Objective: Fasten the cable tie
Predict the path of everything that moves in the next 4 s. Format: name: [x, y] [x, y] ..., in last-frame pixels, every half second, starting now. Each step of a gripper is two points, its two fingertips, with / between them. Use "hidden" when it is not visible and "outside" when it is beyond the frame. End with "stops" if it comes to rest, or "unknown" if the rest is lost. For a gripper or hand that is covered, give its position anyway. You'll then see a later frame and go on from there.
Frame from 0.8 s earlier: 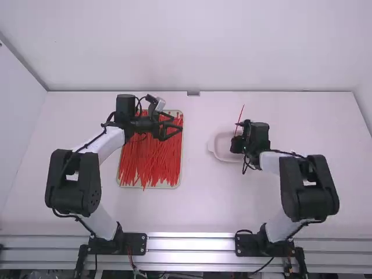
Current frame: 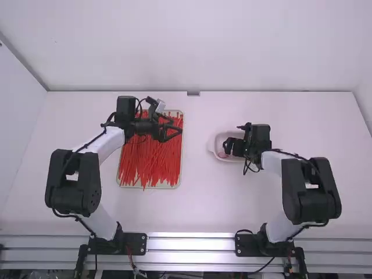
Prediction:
robot's left gripper: [174, 121]/[182, 131] [167, 124]/[178, 135] [161, 127]/[174, 137] [153, 124]/[167, 132] [144, 126]/[157, 131] [131, 146]/[138, 147] [127, 165]/[127, 165] [125, 166]/[125, 166] [122, 161]/[122, 161]
robot's right gripper: [223, 143]/[243, 146] [225, 141]/[245, 143] [221, 147]/[244, 148] [228, 145]/[250, 145] [255, 147]/[272, 148] [258, 170]/[264, 170] [264, 165]/[264, 165] [268, 160]/[268, 160] [269, 159]/[269, 159]

